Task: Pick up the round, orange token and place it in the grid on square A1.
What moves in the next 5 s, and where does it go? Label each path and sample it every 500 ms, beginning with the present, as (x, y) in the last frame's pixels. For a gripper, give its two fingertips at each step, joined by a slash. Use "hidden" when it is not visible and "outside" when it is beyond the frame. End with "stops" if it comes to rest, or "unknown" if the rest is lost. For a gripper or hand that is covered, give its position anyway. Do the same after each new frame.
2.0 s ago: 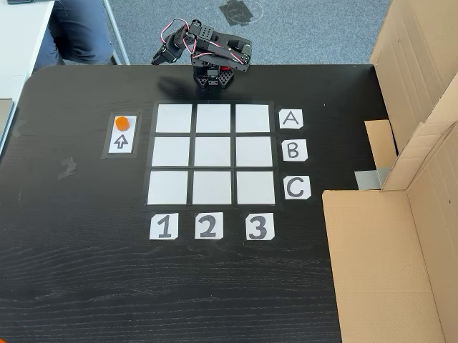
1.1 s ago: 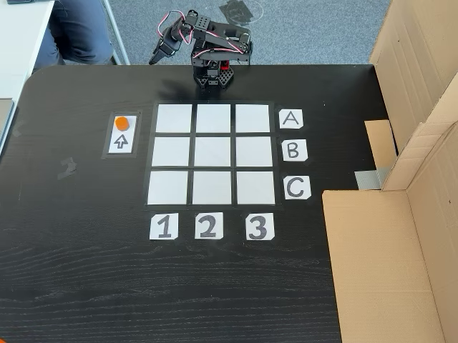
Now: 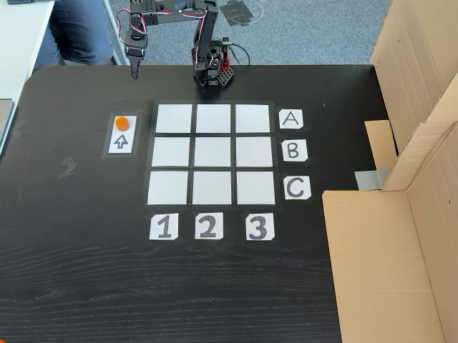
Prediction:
round orange token: (122, 124) (122, 124) (122, 124) (122, 124) (122, 124) (122, 124) (122, 124) (122, 124) (122, 122) (118, 115) (115, 109)
gripper: (138, 67)/(136, 77) (129, 81)/(127, 95) (122, 95)/(121, 110) (117, 104)/(116, 121) (116, 111)/(116, 128) (121, 117)/(122, 135) (124, 120)/(125, 137) (121, 122)/(123, 133) (122, 123)/(124, 135) (123, 124)/(125, 132) (116, 113)/(117, 120)

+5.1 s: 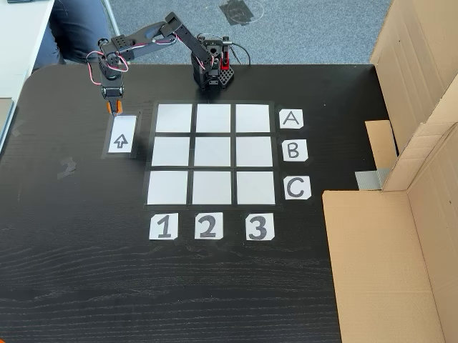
round orange token: (114, 107) (137, 91) (156, 96) (169, 104) (171, 109) stops
gripper: (115, 107)/(115, 114) (133, 87)/(134, 94) (163, 95)/(167, 102) (166, 105)/(171, 111) (169, 110)/(174, 117) (170, 113)/(176, 119) (168, 111)/(179, 124) (149, 101)/(159, 116) (137, 79)/(143, 95) (146, 77)/(147, 86) (152, 77)/(151, 79)

